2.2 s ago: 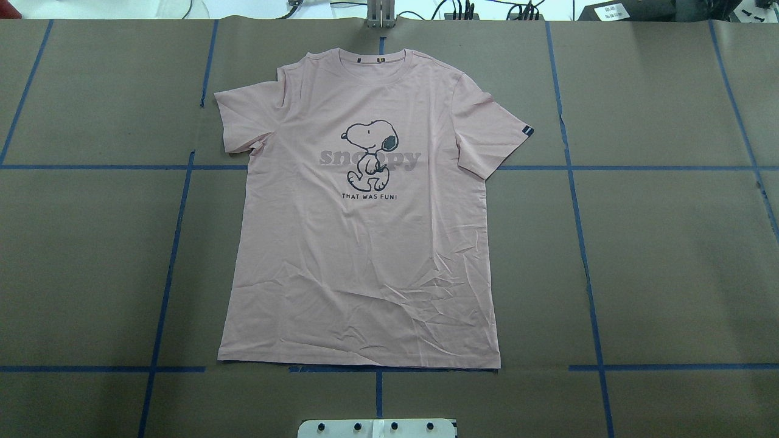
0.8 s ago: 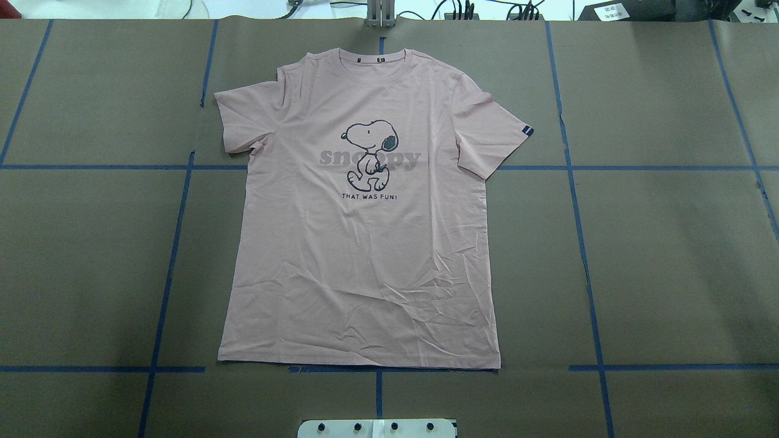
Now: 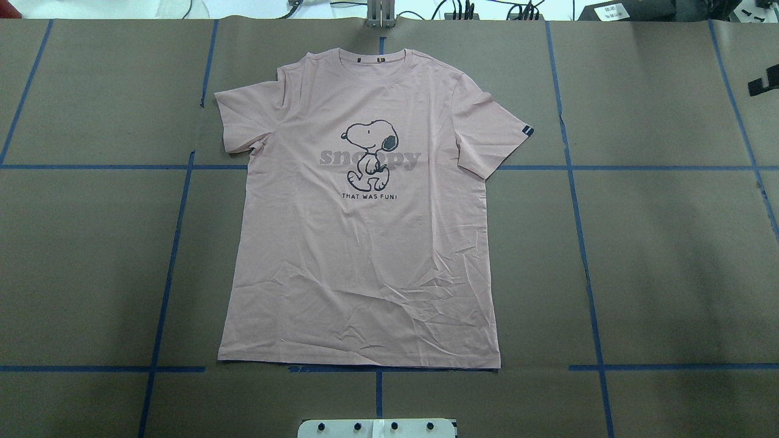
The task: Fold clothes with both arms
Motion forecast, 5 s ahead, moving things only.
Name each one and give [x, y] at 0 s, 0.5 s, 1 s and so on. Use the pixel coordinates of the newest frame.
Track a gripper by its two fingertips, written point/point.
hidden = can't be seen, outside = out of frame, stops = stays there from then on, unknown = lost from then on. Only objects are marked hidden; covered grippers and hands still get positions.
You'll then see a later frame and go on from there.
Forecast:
robot's right gripper: [750, 91]/outside [586, 100]/[626, 102] [520, 115]/[551, 117] [517, 127]/[543, 127] [518, 130]/[541, 130] [514, 129]/[536, 128] [516, 129]/[535, 129] [523, 127]/[524, 127] [494, 114]/[495, 114] [439, 122]/[440, 122] [418, 120]/[438, 124]

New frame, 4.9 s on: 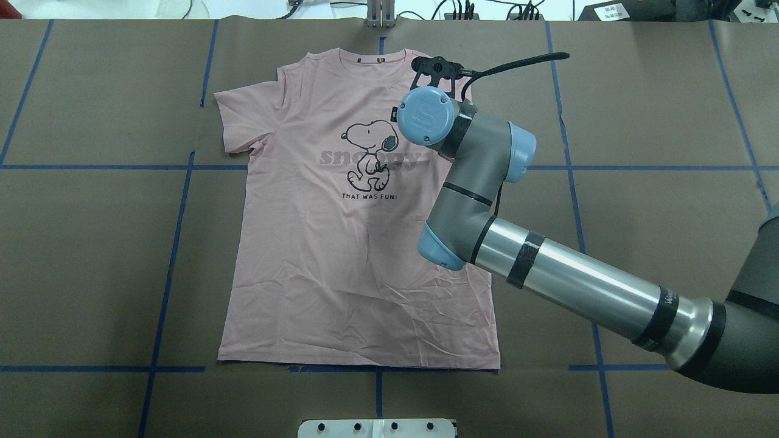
robot's left gripper: outside outside outside [33, 85]/[70, 93] [169, 97]/[198, 99] [196, 97]/[220, 99] [206, 98]/[226, 100] [212, 99]/[229, 100] [215, 99]/[230, 100] [226, 96]/[227, 96] [236, 94]/[236, 94]
robot's right gripper: [421, 121]/[436, 124] [415, 103]/[456, 111] [500, 74]/[546, 72] [652, 67]/[695, 56] [692, 74]/[733, 63] [696, 78]/[738, 67] [699, 83]/[741, 71] stops

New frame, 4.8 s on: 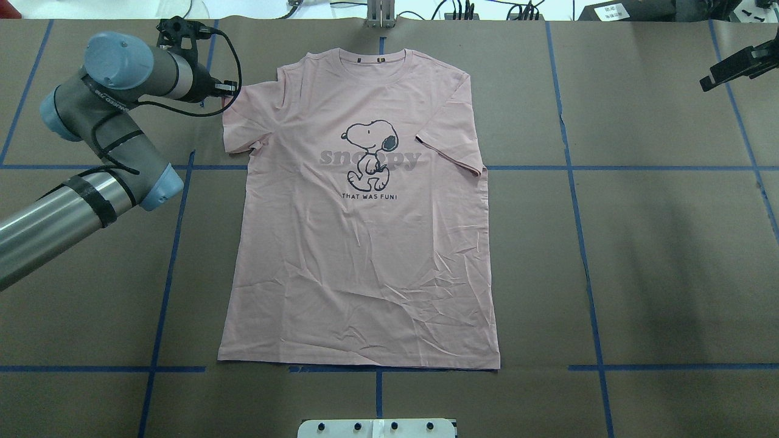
robot's left gripper: [230, 93]/[231, 93] [254, 92]/[254, 92] [301, 100]/[301, 100] [302, 103]/[307, 103] [282, 107]/[325, 109] [253, 152]/[298, 157] [224, 215]/[269, 222] [211, 291]/[252, 291] [213, 328]/[243, 326] [213, 347]/[240, 344] [217, 349]/[238, 347]
robot's right gripper: [703, 86]/[746, 74] [703, 86]/[746, 74] [703, 86]/[745, 74] [700, 83]/[743, 72] [659, 91]/[704, 86] [563, 177]/[613, 182] [516, 285]/[566, 293] [499, 322]/[549, 330] stops

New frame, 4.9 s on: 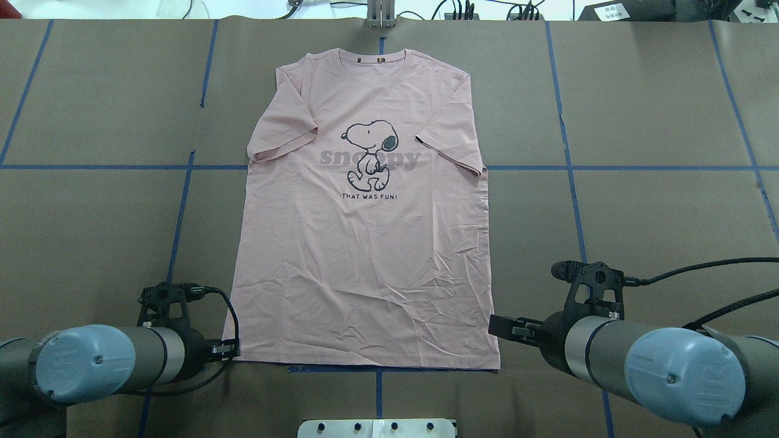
robot's right gripper: [496, 322]/[546, 331] [496, 322]/[546, 331] [496, 322]/[546, 330] [496, 322]/[546, 331] [495, 326]/[545, 334] [484, 342]/[519, 350] [482, 348]/[509, 355] [484, 355]/[506, 360] [488, 362]/[507, 366] [490, 364]/[506, 367] [495, 364]/[495, 364]

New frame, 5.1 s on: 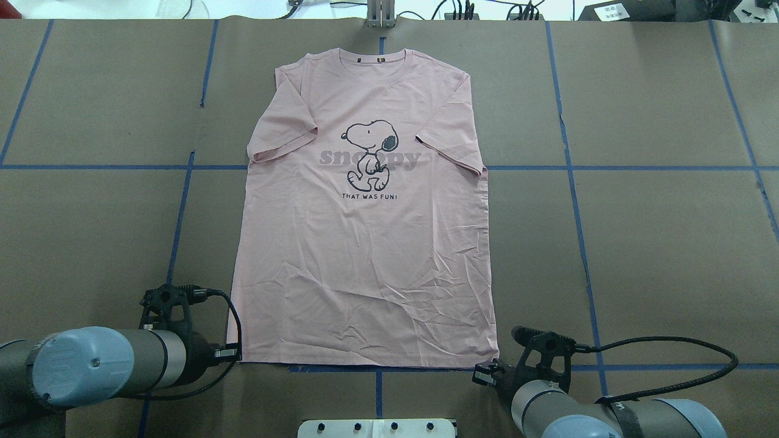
pink Snoopy T-shirt: [364, 217] [371, 223] [383, 277] [382, 268] [376, 237] [370, 220] stops
robot's left gripper: [231, 352]/[232, 352] [233, 361]/[234, 361] [202, 381]/[204, 380] [209, 343]/[211, 343] [210, 233]/[211, 233] [221, 170]/[222, 170] [237, 158]/[238, 158] [239, 162]/[240, 162] [245, 167]/[246, 167] [221, 164]/[256, 169] [218, 224]/[262, 225]
robot's right gripper: [495, 363]/[495, 363] [512, 353]/[512, 353] [592, 369]/[592, 369] [576, 331]/[576, 331] [515, 209]/[515, 209] [492, 142]/[492, 142] [474, 130]/[474, 130] [477, 135]/[477, 135] [478, 137]/[483, 138] [474, 133]/[507, 133] [504, 147]/[548, 143]

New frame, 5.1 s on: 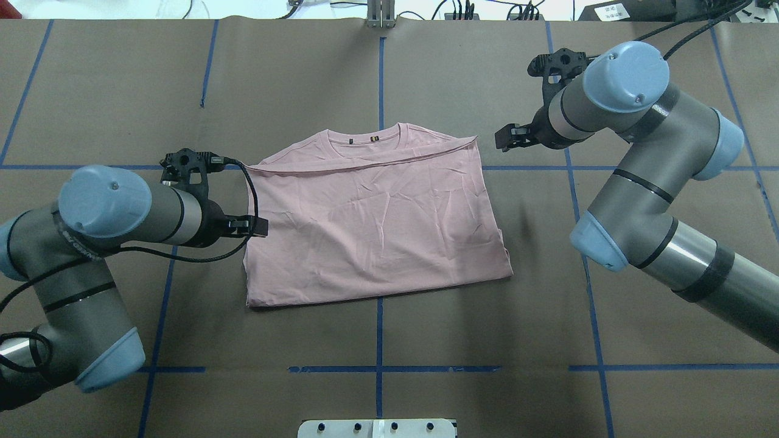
pink Snoopy T-shirt: [375, 219] [375, 219] [375, 219] [375, 219] [364, 213] [333, 199] [308, 185] [298, 175] [287, 166] stops
robot's left gripper: [221, 231]/[264, 231] [242, 273]/[265, 273] [245, 293]/[267, 293] [257, 297]/[260, 297] [240, 275]/[241, 276] [188, 175]/[188, 175] [184, 90]/[184, 90] [158, 80]/[177, 87] [141, 66]/[180, 84] stops
robot's right gripper: [504, 147]/[549, 143] [505, 147]/[550, 144] [504, 147]/[549, 144] [503, 147]/[548, 144] [500, 150]/[545, 146] [499, 151]/[543, 147] [496, 152]/[540, 149] [481, 147]/[526, 146] [401, 134]/[443, 143] [364, 160]/[391, 167] [366, 177]/[390, 181]

